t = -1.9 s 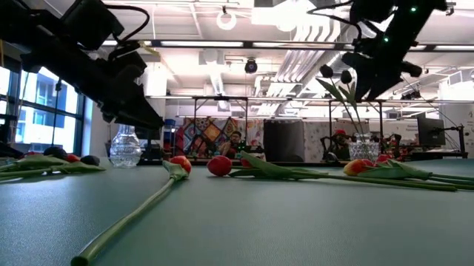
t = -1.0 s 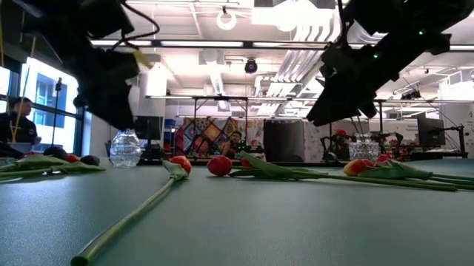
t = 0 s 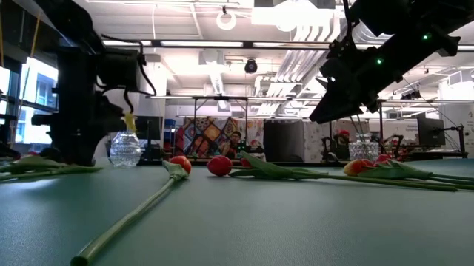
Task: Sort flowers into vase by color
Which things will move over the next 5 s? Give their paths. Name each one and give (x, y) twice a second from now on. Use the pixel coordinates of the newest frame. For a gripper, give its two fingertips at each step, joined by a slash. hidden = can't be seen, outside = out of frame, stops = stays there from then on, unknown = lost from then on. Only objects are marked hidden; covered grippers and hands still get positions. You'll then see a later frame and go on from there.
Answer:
black tulip: (58, 170) (66, 169) (95, 162) (160, 107) (207, 76) (223, 70) (225, 69) (233, 61) (270, 41) (324, 39) (346, 55)
orange-red tulip: (148, 203) (148, 203) (148, 203) (148, 203) (166, 204) (180, 205) stops
robot's left gripper: (74, 168)/(82, 170) (88, 170)/(93, 171) (124, 161)/(125, 161) (190, 87)/(190, 87) (226, 33)/(226, 33) (235, 24)/(235, 24) (235, 25)/(235, 25) (226, 42)/(227, 36) (209, 69)/(211, 64) (207, 84)/(210, 80) (209, 80)/(212, 76)
robot's right gripper: (311, 120)/(317, 122) (311, 120)/(317, 122) (301, 130)/(308, 134) (261, 98)/(266, 106) (236, 64)/(242, 80) (217, 71)/(224, 80) (219, 78)/(219, 79) (229, 72)/(229, 73) (266, 47)/(266, 47) (328, 48)/(328, 48) (360, 64)/(360, 64)

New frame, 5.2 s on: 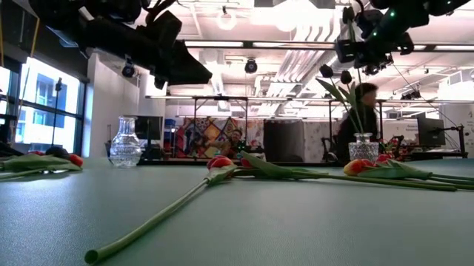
black tulip: (356, 63) (350, 80) (351, 100) (350, 103) stops
robot's left gripper: (209, 80)/(212, 76) (207, 84)/(210, 80) (207, 85)/(210, 81) (207, 85)/(210, 81) (204, 92)/(206, 89) (193, 110)/(196, 107) (135, 150)/(141, 149) (76, 138)/(82, 140) (41, 153)/(49, 156) (48, 153)/(53, 155) (45, 159)/(54, 162)
robot's right gripper: (355, 66)/(355, 66) (351, 83)/(351, 83) (355, 102)/(358, 102) (349, 86)/(364, 87) (337, 75)/(350, 79) (311, 90)/(323, 93) (278, 135)/(290, 136) (270, 138)/(281, 137) (271, 139)/(282, 138) stops

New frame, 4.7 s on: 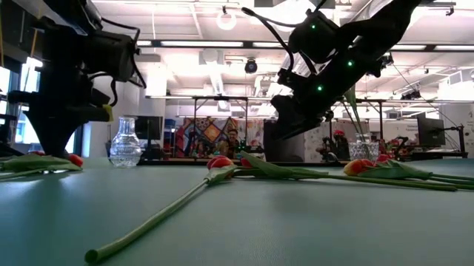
black tulip: (35, 160) (35, 161) (73, 138) (111, 114) (149, 91) (175, 82) (201, 72) (227, 63) (254, 54) (281, 45) (306, 52)
red tulip: (326, 175) (326, 175) (326, 175) (326, 175) (326, 175) (326, 175) (326, 175) (326, 175) (335, 175) (345, 176) (347, 176)
orange-red tulip: (47, 167) (48, 167) (57, 167) (66, 168) (76, 168) (97, 169) (119, 170) (141, 171) stops
red tulip: (24, 163) (24, 163) (27, 164) (30, 165) stops
robot's left gripper: (48, 153)/(54, 155) (46, 159)/(54, 162) (51, 169)/(52, 170) (92, 144)/(92, 144) (183, 68)/(183, 68) (230, 14)/(230, 14) (239, 3)/(239, 3) outside (230, 21)/(231, 19) (214, 58)/(215, 55) (201, 83)/(202, 81)
robot's right gripper: (271, 140)/(282, 139) (272, 141)/(283, 139) (273, 143)/(283, 141) (261, 132)/(272, 134) (225, 50)/(231, 64) (223, 35)/(230, 53) (226, 48)/(234, 62) (225, 44)/(227, 49) (232, 54)/(232, 54) (277, 43)/(277, 43) (332, 34)/(332, 34)

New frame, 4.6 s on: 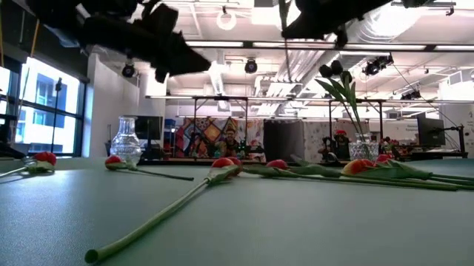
black tulip: (286, 43) (311, 54) (337, 66) (353, 75) (358, 89) (354, 96) (353, 103) stops
robot's left gripper: (209, 69)/(211, 66) (199, 86)/(200, 84) (196, 91)/(198, 89) (193, 95)/(195, 94) (193, 96)/(195, 95) (194, 104)/(196, 102) (195, 128)/(197, 128) (201, 119)/(204, 118) (204, 118)/(206, 116) (209, 107)/(210, 105) (209, 107)/(210, 106)
robot's right gripper: (283, 34)/(283, 34) (337, 42)/(337, 42) (351, 58)/(351, 58) (352, 74)/(352, 74) (357, 90)/(361, 90) (341, 85)/(356, 89) (321, 70)/(334, 78) (298, 88)/(306, 96) (293, 139)/(301, 148) (292, 172)/(296, 171) (289, 178)/(290, 178)

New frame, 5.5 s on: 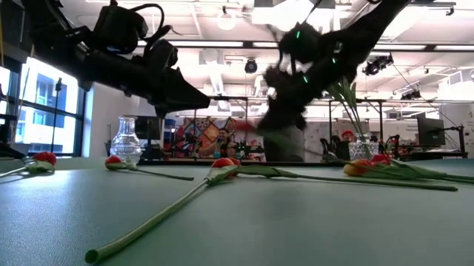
red tulip: (310, 151) (244, 72) (240, 61) (240, 59) (216, 53) (172, 51) (143, 59) (133, 72) (127, 92) (125, 100) (126, 101)
robot's left gripper: (209, 104)/(210, 101) (216, 80)/(217, 77) (232, 53)/(233, 45) (243, 39)/(242, 33) (227, 46)/(227, 45) (172, 41)/(172, 41) (144, 42)/(144, 42) (137, 62)/(137, 62) (129, 90)/(135, 89) (129, 70)/(139, 67) (146, 36)/(151, 28)
robot's right gripper: (253, 130)/(253, 130) (231, 25)/(231, 25) (229, 2)/(229, 2) outside (235, 18)/(237, 27) (257, 82)/(263, 91) (258, 84)/(264, 93) (259, 84)/(265, 93) (268, 135)/(276, 140) (261, 164)/(269, 167) (248, 160)/(254, 161)

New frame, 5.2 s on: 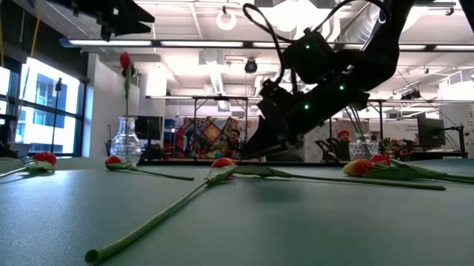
red tulip: (309, 177) (309, 177) (281, 133) (253, 89) (246, 70) (244, 56) (227, 50) (182, 46) (148, 47) (130, 49) (125, 69)
robot's left gripper: (153, 32)/(156, 23) (163, 59)/(166, 52) (170, 75)/(172, 67) (183, 71)/(187, 63) (212, 51)/(213, 40) (240, 30)/(239, 20) (236, 36)/(236, 35) (183, 51)/(184, 51) (142, 42)/(142, 42) (132, 41)/(132, 41) (128, 63)/(128, 63)
robot's right gripper: (242, 155)/(247, 157) (237, 176)/(243, 177) (229, 165)/(230, 165) (212, 66)/(212, 66) outside outside (204, 3)/(205, 5) (231, 35)/(237, 46) (259, 80)/(266, 90) (263, 85)/(269, 95) (263, 85)/(269, 95)

